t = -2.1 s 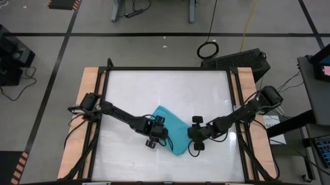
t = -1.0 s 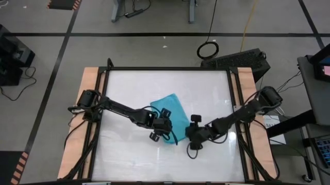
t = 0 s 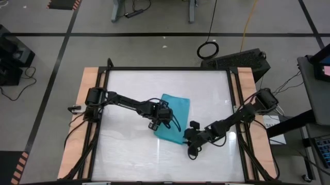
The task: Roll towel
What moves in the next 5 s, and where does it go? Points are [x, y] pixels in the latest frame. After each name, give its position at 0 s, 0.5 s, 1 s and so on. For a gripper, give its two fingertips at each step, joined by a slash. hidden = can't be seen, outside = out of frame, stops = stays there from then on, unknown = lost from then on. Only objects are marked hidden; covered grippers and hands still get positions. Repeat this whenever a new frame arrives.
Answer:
robot's left gripper: [164, 113]/[162, 119] [161, 126]/[158, 132] [160, 129]/[157, 135] [162, 131]/[158, 137] [160, 133]/[156, 139] [162, 139]/[159, 145] [165, 141]/[162, 148] [167, 144]/[167, 152] [170, 145]/[170, 152] [166, 136]/[167, 141] [164, 137]/[164, 138]
robot's right gripper: [182, 142]/[183, 137] [185, 146]/[184, 141] [184, 142]/[182, 138] [180, 143]/[178, 139] [179, 144]/[179, 144] [180, 140]/[180, 140] [183, 135]/[183, 135] [182, 135]/[182, 135] [182, 134]/[182, 134] [182, 133]/[182, 133] [184, 130]/[184, 130]

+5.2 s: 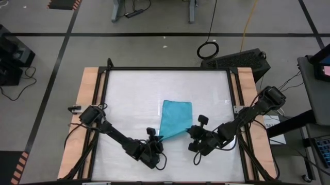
turquoise towel: [175, 120] [175, 120] [176, 121] [177, 121] [177, 124] [176, 130] [175, 138] [174, 141] [173, 142] [173, 141] [173, 133]
robot's left gripper: [163, 136]/[163, 138] [160, 135]/[160, 137] [161, 139]/[162, 142] [163, 138]/[163, 139] [163, 133]/[163, 133] [160, 147]/[160, 147] [161, 157]/[161, 157] [158, 160]/[158, 160] [154, 160]/[151, 164] [163, 145]/[161, 149] [167, 134]/[165, 139]
robot's right gripper: [185, 129]/[185, 129] [185, 130]/[185, 130] [186, 132]/[186, 132] [187, 134]/[187, 134] [188, 136]/[188, 136] [190, 143]/[190, 143] [192, 159]/[191, 154] [184, 158]/[184, 152] [174, 153]/[174, 148] [175, 149]/[174, 145] [176, 139]/[176, 136]

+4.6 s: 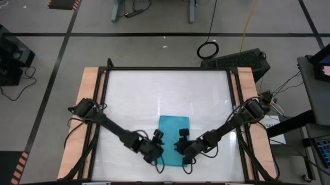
turquoise towel: [173, 141] [174, 131] [174, 124] [173, 123] [173, 123] [173, 123] [173, 123] [174, 124] stops
robot's left gripper: [165, 144]/[163, 148] [167, 133]/[165, 137] [166, 126]/[164, 130] [163, 141]/[160, 145] [162, 140]/[157, 147] [159, 139]/[155, 145] [158, 140]/[158, 140] [159, 148]/[159, 149] [161, 150]/[161, 150] [159, 145]/[159, 145] [159, 143]/[159, 143]
robot's right gripper: [175, 148]/[175, 144] [177, 136]/[177, 133] [181, 132]/[181, 128] [186, 151]/[184, 144] [182, 150]/[180, 145] [182, 145]/[182, 145] [182, 145]/[182, 145] [183, 149]/[183, 149] [185, 151]/[185, 151] [188, 145]/[188, 145] [189, 145]/[189, 144]

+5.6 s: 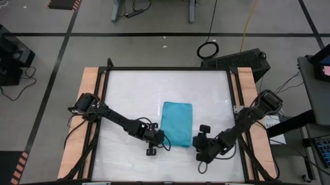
robot's left gripper: [159, 142]/[159, 143] [159, 142]/[159, 143] [159, 142]/[159, 143] [158, 142]/[158, 143] [160, 140]/[160, 141] [158, 141]/[158, 143] [161, 147]/[157, 153] [162, 139]/[160, 143] [164, 139]/[164, 140] [165, 130]/[165, 130] [162, 132]/[162, 132]
robot's right gripper: [192, 145]/[193, 139] [191, 156]/[189, 152] [188, 150]/[186, 147] [188, 146]/[187, 142] [188, 146]/[188, 145] [189, 147]/[189, 147] [189, 147]/[189, 147] [189, 147]/[189, 147] [189, 147]/[189, 147] [190, 148]/[190, 148] [192, 147]/[191, 143]

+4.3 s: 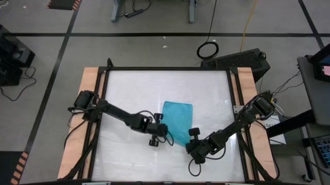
turquoise towel: [176, 123] [177, 123] [177, 123] [176, 122] [172, 121] [169, 120] stops
robot's left gripper: [165, 131]/[165, 131] [163, 132]/[163, 132] [162, 132]/[162, 132] [161, 133]/[161, 133] [159, 135]/[159, 135] [159, 129]/[158, 133] [158, 127]/[158, 134] [159, 134]/[159, 136] [160, 137]/[160, 137] [158, 142]/[158, 143] [157, 143]/[157, 143]
robot's right gripper: [189, 147]/[189, 147] [192, 147]/[192, 145] [190, 148]/[188, 143] [188, 145]/[186, 140] [186, 138]/[185, 135] stops

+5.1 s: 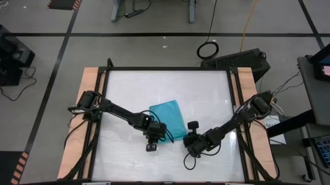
robot's left gripper: [157, 142]/[157, 143] [157, 141]/[157, 144] [153, 138]/[152, 144] [164, 136]/[160, 142] [159, 136]/[157, 141] [158, 138]/[158, 139] [158, 138]/[157, 139] [157, 139]/[157, 139] [155, 140]/[154, 142] [156, 143]/[154, 145] [156, 140]/[155, 141]
robot's right gripper: [187, 137]/[187, 137] [187, 140]/[187, 140] [186, 140]/[186, 140] [186, 141]/[186, 141] [186, 140]/[186, 140] [186, 140]/[186, 139] [180, 126]/[180, 119] [173, 116]/[173, 114] [176, 116]/[176, 116] stops

